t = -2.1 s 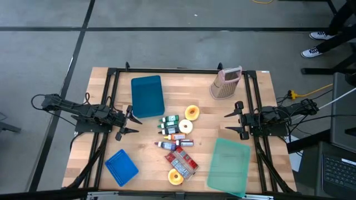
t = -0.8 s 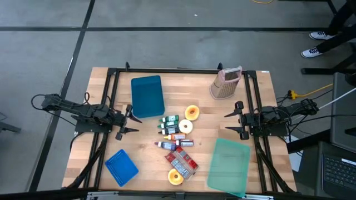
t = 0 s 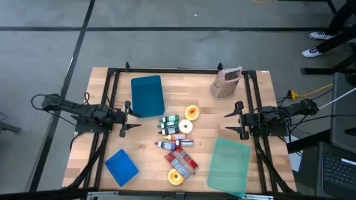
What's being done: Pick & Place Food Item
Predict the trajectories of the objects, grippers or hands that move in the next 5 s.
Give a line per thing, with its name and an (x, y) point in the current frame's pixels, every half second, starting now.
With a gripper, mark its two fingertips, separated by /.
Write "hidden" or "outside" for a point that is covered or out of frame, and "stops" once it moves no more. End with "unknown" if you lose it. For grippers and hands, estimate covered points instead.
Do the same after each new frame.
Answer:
robot's left gripper: (143, 117)/(142, 125) (142, 109)/(143, 117) (141, 104)/(142, 111) (144, 111)/(144, 118) (150, 113)/(150, 120) (168, 121)/(168, 128) (183, 116)/(182, 123) (187, 113)/(186, 120) (191, 112)/(189, 119) stops
robot's right gripper: (225, 127)/(224, 117) (226, 125)/(225, 115) (230, 113)/(230, 103) (231, 108)/(232, 98) (231, 108)/(232, 98) (231, 108)/(232, 99) (230, 108)/(231, 99) stops

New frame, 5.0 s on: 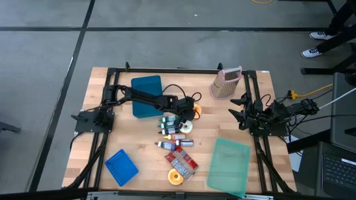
orange toy donut: (194, 112) (195, 109) (195, 107) (186, 112) (163, 126) (145, 141) (134, 152) (128, 158) (121, 164) (119, 166) (121, 168)
robot's left gripper: (193, 112)/(190, 118) (192, 109)/(189, 115) (193, 109)/(193, 110) (188, 114)/(188, 115) (161, 128)/(161, 128) (143, 146)/(143, 147) (132, 159)/(132, 160) (125, 170)/(126, 171) (122, 172)/(123, 172) (121, 169)/(121, 170) (123, 169)/(125, 170)

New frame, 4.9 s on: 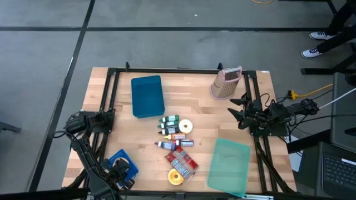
robot's left gripper: (123, 169)/(124, 170) (121, 166)/(128, 172) (126, 156)/(133, 164) (171, 158)/(171, 168) (177, 168)/(173, 177) (174, 171)/(170, 179) (178, 173)/(173, 181) (177, 178)/(173, 185) (176, 178)/(173, 182) (160, 183)/(160, 183) (144, 166)/(144, 166)

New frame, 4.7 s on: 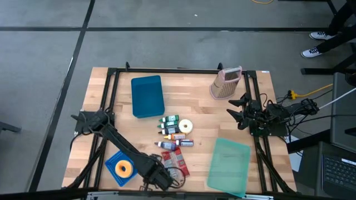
yellow toy donut: hidden hidden (113, 174) (119, 171) (121, 170) stops
robot's left gripper: (152, 178)/(152, 179) (144, 165)/(144, 166) (124, 171)/(124, 172) (125, 172)/(125, 172) (126, 172)/(129, 176) (123, 168)/(129, 176) (140, 154)/(144, 163) (172, 118)/(173, 127) (183, 107)/(183, 115) (185, 116)/(185, 124) (190, 116)/(189, 123)

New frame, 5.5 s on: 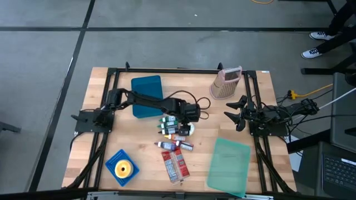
white toy donut: (187, 128) (187, 128) (187, 124) (176, 133) (151, 162) (129, 171) (121, 171) (122, 170) stops
robot's left gripper: (190, 120)/(190, 128) (189, 118)/(189, 126) (190, 119)/(190, 120) (177, 124)/(177, 125) (151, 155)/(151, 155) (128, 165)/(128, 166) (120, 166)/(120, 166) (122, 166)/(123, 167) (122, 161)/(126, 168) (132, 145)/(136, 153) (156, 134)/(158, 142)

